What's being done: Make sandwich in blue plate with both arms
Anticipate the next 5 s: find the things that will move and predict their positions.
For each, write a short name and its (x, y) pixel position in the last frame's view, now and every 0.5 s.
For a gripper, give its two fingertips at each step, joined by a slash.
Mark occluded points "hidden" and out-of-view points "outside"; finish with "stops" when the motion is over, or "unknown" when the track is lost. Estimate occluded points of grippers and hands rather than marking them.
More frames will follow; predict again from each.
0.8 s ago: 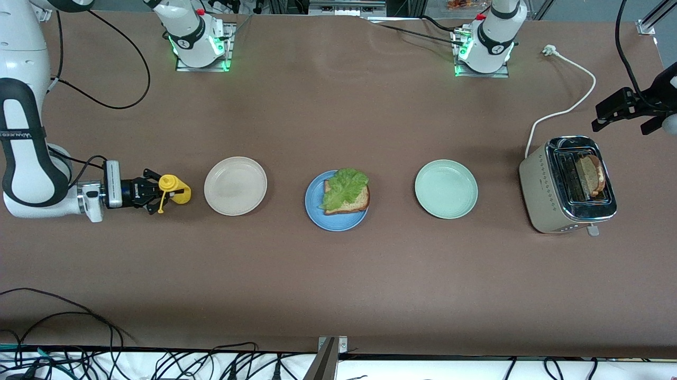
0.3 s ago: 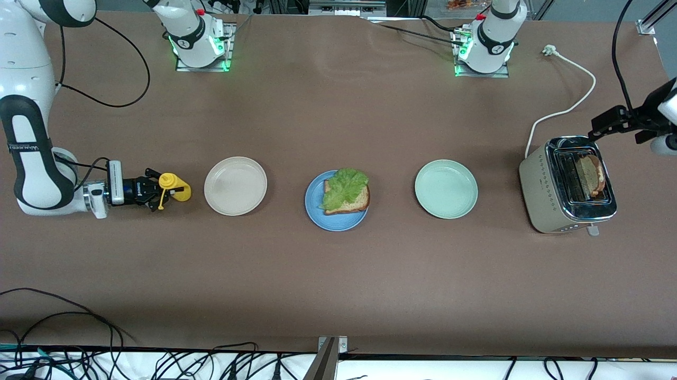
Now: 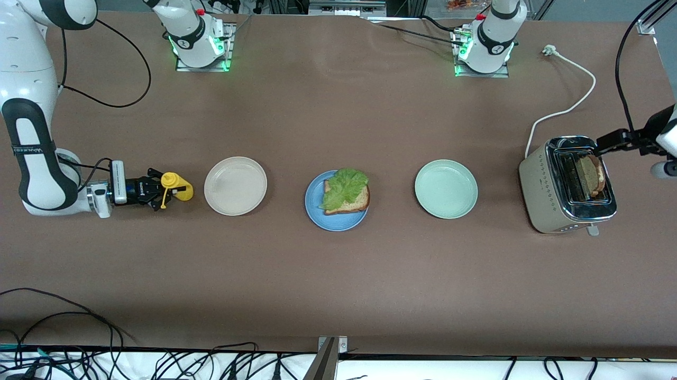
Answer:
toasted bread slice: (589, 175) (589, 175) (589, 175) (594, 175) (599, 174) (552, 174) (441, 171) (376, 167) (340, 170) (333, 178) (333, 186)
robot's left gripper: (597, 151)/(640, 150) (594, 176)/(628, 172) (588, 184)/(609, 181) (599, 183)/(603, 183) (629, 180)/(634, 180) (571, 172)/(575, 172) (450, 159)/(453, 160) (377, 158)/(379, 158) (344, 171)/(346, 171) (333, 182)/(336, 182) (341, 190)/(343, 190)
robot's right gripper: (186, 187)/(185, 184) (191, 182)/(191, 180) (191, 188)/(188, 173) (170, 197)/(168, 170) (139, 194)/(138, 164) (127, 199)/(135, 173) (111, 199)/(135, 181) (106, 177)/(140, 173) (80, 145)/(118, 144) (53, 123)/(91, 124) (57, 122)/(98, 123)

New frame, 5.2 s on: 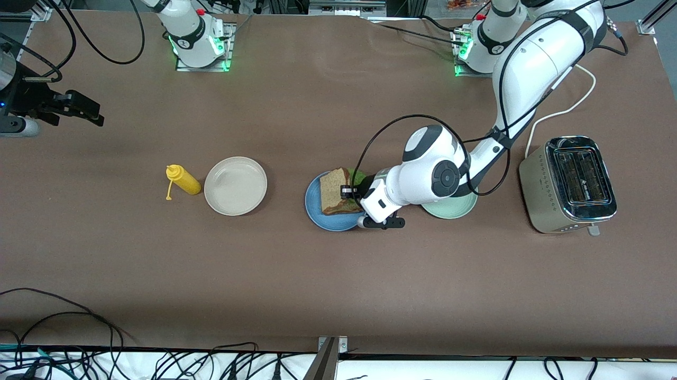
robot's left gripper: (342, 194)/(344, 195) (344, 200)/(348, 200) (347, 186)/(354, 186) (353, 190)/(357, 191) (348, 190)/(365, 193) (356, 196)/(386, 200) (378, 184)/(412, 189) (444, 172)/(484, 171) (530, 140)/(575, 145) (582, 110)/(631, 117) (603, 110)/(653, 115)
robot's right gripper: (59, 122)/(100, 123) (54, 121)/(96, 122) (43, 121)/(85, 124) (36, 122)/(79, 125) (34, 122)/(77, 125) (33, 123)/(76, 126) stops

